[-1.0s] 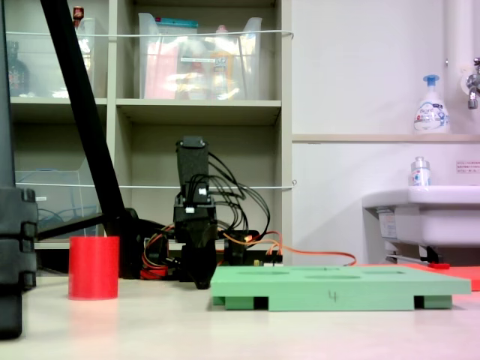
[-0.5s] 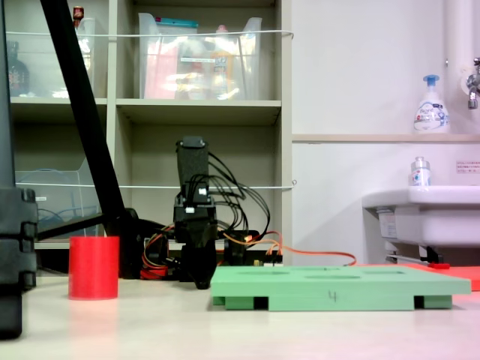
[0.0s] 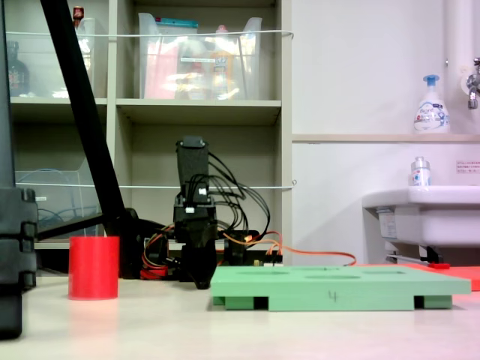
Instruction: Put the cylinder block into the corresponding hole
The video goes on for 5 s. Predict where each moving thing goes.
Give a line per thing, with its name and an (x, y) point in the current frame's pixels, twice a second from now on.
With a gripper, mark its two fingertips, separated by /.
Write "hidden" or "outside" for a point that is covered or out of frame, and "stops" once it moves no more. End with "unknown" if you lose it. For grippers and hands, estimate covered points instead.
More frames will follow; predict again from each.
red cylinder block: (94, 268) (94, 268) (94, 268) (94, 268) (94, 268) (94, 268) (94, 267) (112, 250) (175, 192) (278, 216) (323, 236)
black robot gripper: (205, 287)/(199, 287) (152, 218)/(147, 217) (143, 217)/(137, 215) (134, 226)/(120, 223) (124, 242)/(97, 239) (114, 258)/(73, 254) (106, 262)/(72, 257) (128, 245)/(88, 241) (199, 187)/(145, 187) (308, 211)/(253, 212) (355, 230)/(298, 233)

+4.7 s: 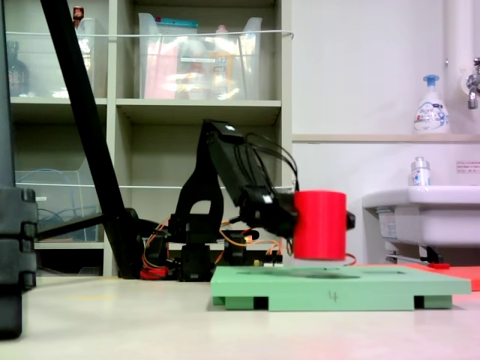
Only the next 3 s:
red cylinder block: (319, 225) (325, 244) (331, 263) (333, 271) stops
black robot gripper: (352, 220)/(295, 223) (358, 237)/(299, 240) (364, 254)/(302, 257) (332, 216)/(300, 219) (243, 214)/(234, 215) (198, 253)/(192, 253) (199, 287)/(193, 287)

